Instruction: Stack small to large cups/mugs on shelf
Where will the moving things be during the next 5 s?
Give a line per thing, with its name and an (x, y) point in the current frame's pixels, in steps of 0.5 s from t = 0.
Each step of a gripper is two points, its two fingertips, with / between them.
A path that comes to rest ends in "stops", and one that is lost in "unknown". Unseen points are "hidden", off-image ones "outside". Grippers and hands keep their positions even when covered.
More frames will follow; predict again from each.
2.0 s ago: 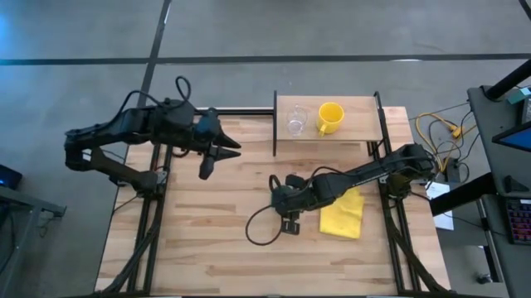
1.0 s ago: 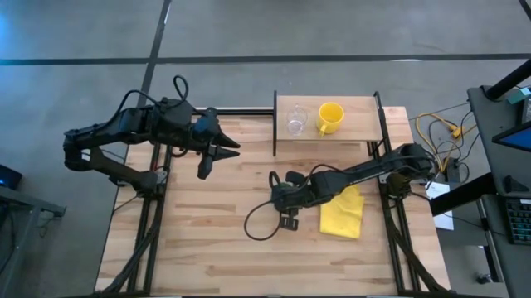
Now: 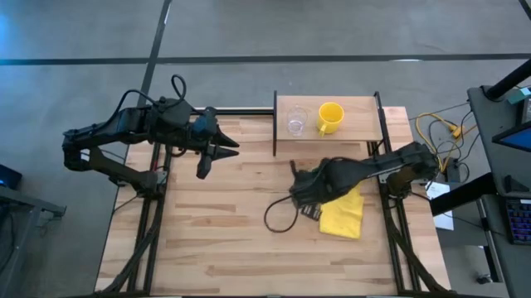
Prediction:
green plastic cup: (304, 187) (348, 157) (370, 128) (375, 122) (372, 121) (370, 119) stops
robot's right gripper: (313, 192)/(313, 192) (342, 156)/(342, 156) (368, 129)/(368, 129) (369, 122)/(369, 122) (359, 121)/(359, 121) (357, 121)/(357, 120) (356, 120)/(360, 117) (355, 115)/(358, 113) (360, 108)/(364, 106) (356, 91)/(359, 89) (323, 135)/(326, 132)

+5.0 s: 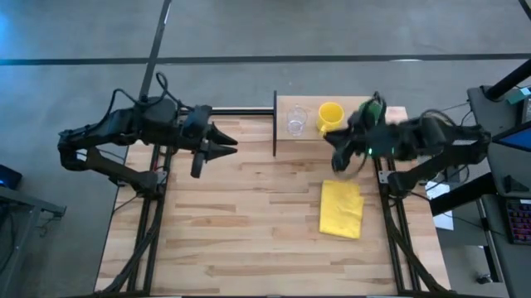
robot's left gripper: (238, 143)/(237, 148) (209, 142)/(209, 148) (204, 154)/(202, 158) (191, 151)/(189, 155) (185, 145)/(183, 150) (183, 149)/(182, 153) (193, 154)/(193, 158) (205, 162)/(204, 165) (208, 166)/(208, 169) stops
robot's right gripper: (323, 135)/(326, 132) (328, 150)/(330, 146) (321, 163)/(322, 159) (323, 148)/(325, 145) (331, 139)/(332, 136) (336, 145)/(338, 143) (342, 149)/(343, 147) (343, 153)/(344, 151) (339, 159)/(340, 157) stops

